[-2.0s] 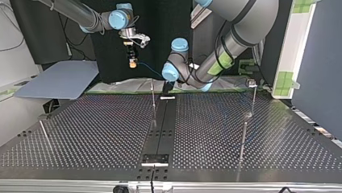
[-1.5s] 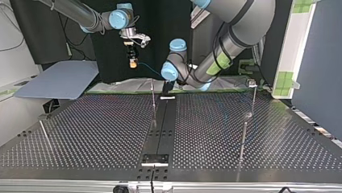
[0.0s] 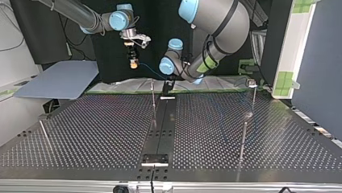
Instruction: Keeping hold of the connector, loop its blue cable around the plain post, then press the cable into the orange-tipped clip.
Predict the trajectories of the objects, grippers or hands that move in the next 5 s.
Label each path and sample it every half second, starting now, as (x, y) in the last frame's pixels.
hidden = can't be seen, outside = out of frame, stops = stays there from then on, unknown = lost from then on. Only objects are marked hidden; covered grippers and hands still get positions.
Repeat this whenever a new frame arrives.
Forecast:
blue cable with connector: (214, 103) (214, 103) (214, 103) (214, 103) (214, 102) (213, 101) (211, 101) (209, 103) (208, 106) (206, 109) (206, 111)
robot's left gripper: (171, 82) (165, 83) (163, 82) (165, 82) (167, 84) (171, 78) (169, 81) (168, 87) (169, 95) (170, 102) (170, 104)
robot's right gripper: (135, 65) (135, 65) (135, 65) (135, 65) (133, 65) (128, 70) (122, 74) (118, 79) (117, 82) (114, 91) (114, 95)

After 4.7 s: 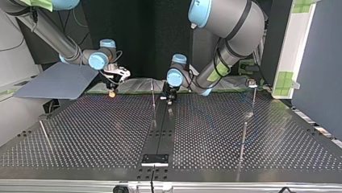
robot's left gripper: (170, 104) (170, 105) (171, 104) (170, 97) (170, 93) (164, 85) (163, 71) (166, 62) (168, 62) (167, 67) (153, 73)
robot's right gripper: (114, 93) (116, 95) (118, 94) (118, 93) (119, 92) (121, 91) stops

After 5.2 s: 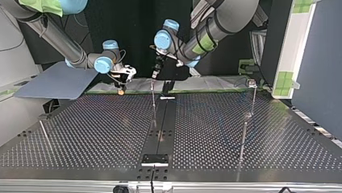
blue cable with connector: (206, 110) (206, 110) (206, 110) (207, 109) (208, 108) (208, 107) (211, 104) (213, 102) stops
robot's left gripper: (155, 75) (156, 76) (158, 75) (159, 75) (160, 75) (167, 75) (164, 66) (168, 59) (169, 58) (172, 63) (169, 78)
robot's right gripper: (122, 90) (123, 90) (123, 90) (123, 90) (123, 90) (123, 82) (127, 77) (128, 71) (131, 68) (130, 66) (129, 63)

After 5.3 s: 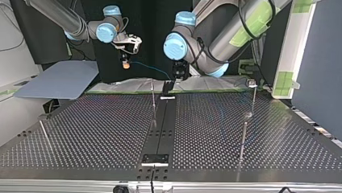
robot's left gripper: (178, 82) (175, 82) (175, 87) (171, 88) (170, 93) (174, 83) (176, 79) (170, 82) (169, 79) (169, 74) (166, 74)

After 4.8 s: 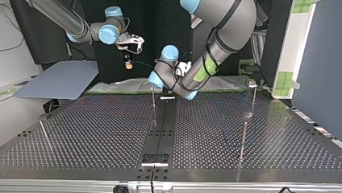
robot's left gripper: (166, 76) (167, 70) (168, 69) (168, 64) (167, 66) (174, 65) (175, 68) (175, 71) (168, 76) (165, 80) (164, 82)
robot's right gripper: (130, 64) (130, 64) (130, 64) (131, 65) (131, 65) (131, 65) (129, 65) (124, 70) (119, 73) (119, 74) (118, 77)

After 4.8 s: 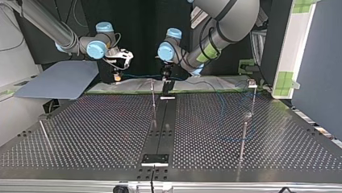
blue cable with connector: (213, 96) (213, 98) (212, 98) (212, 98) (211, 100) (209, 101) (207, 103) (206, 105) (206, 106) (207, 104) (208, 102)
robot's left gripper: (164, 81) (164, 85) (164, 86) (167, 88) (167, 90) (167, 96) (170, 101) (172, 102) (170, 101) (168, 98) (166, 88)
robot's right gripper: (119, 76) (117, 77) (119, 75) (118, 77) (117, 79) (114, 82) (109, 87) (110, 89) (108, 93) (110, 93) (111, 92)

